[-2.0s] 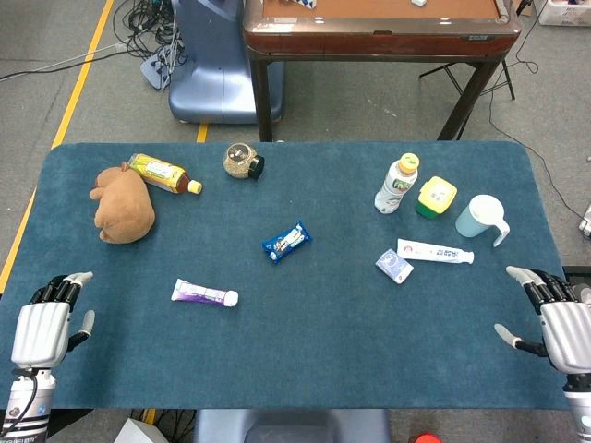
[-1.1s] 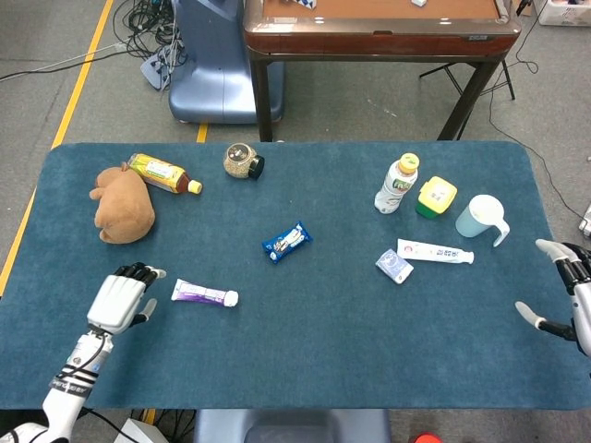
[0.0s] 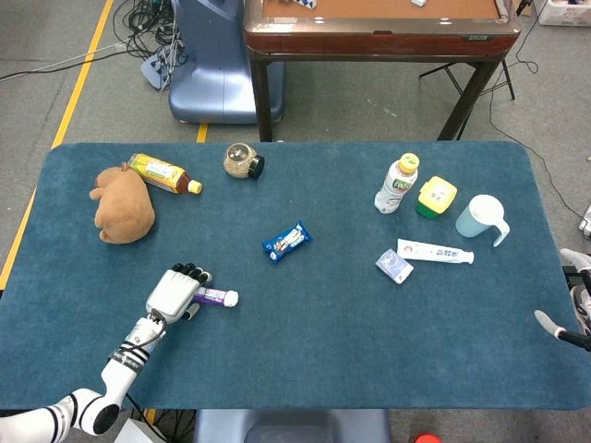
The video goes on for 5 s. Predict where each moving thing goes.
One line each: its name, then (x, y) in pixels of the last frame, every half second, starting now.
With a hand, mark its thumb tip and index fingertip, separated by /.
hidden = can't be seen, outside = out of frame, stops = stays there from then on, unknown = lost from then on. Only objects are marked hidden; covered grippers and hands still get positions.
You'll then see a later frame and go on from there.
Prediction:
purple toothpaste tube with white cap: (205, 294) (205, 294) (206, 295) (216, 289) (238, 291) (252, 293) (260, 296) (258, 295) (258, 292) (255, 293) (258, 288)
left robot hand: (198, 305)/(211, 278) (199, 304)/(209, 281) (200, 301)/(206, 283) (206, 297)/(209, 280) (231, 299)/(233, 283) (246, 300)/(249, 285) (252, 303)/(254, 288) (250, 301)/(253, 287) (249, 299)/(251, 285) (245, 301)/(247, 286) (248, 297)/(250, 281)
right robot hand: (536, 312)/(561, 251) (540, 314)/(567, 254) (533, 315)/(557, 253) (490, 313)/(499, 254) (401, 309)/(383, 268) (335, 314)/(315, 284) (301, 317)/(282, 290) (302, 315)/(283, 288) (308, 311)/(292, 284) (309, 318)/(293, 282) (292, 317)/(281, 258)

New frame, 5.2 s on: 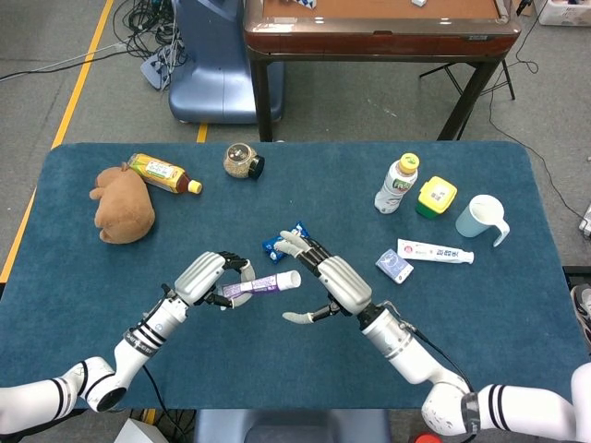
purple toothpaste tube with white cap: (260, 285) (263, 285) (262, 285) (261, 286) (261, 285) (260, 284) (257, 285) (254, 288) (247, 290) (239, 289) (233, 282)
left robot hand: (250, 294)/(252, 279) (255, 294)/(256, 278) (255, 293)/(256, 279) (254, 294)/(255, 280) (256, 293)/(256, 279) (254, 292)/(255, 278) (252, 292)/(253, 279) (249, 295)/(250, 281) (241, 296)/(243, 282) (230, 294)/(236, 279) (224, 289)/(239, 268)
right robot hand: (284, 316)/(275, 246) (267, 313)/(260, 243) (259, 311)/(252, 243) (255, 311)/(248, 243) (252, 307)/(246, 239) (251, 306)/(245, 237) (249, 309)/(242, 239) (251, 318)/(241, 246) (274, 312)/(264, 237) (308, 295)/(300, 220) (333, 287)/(328, 213)

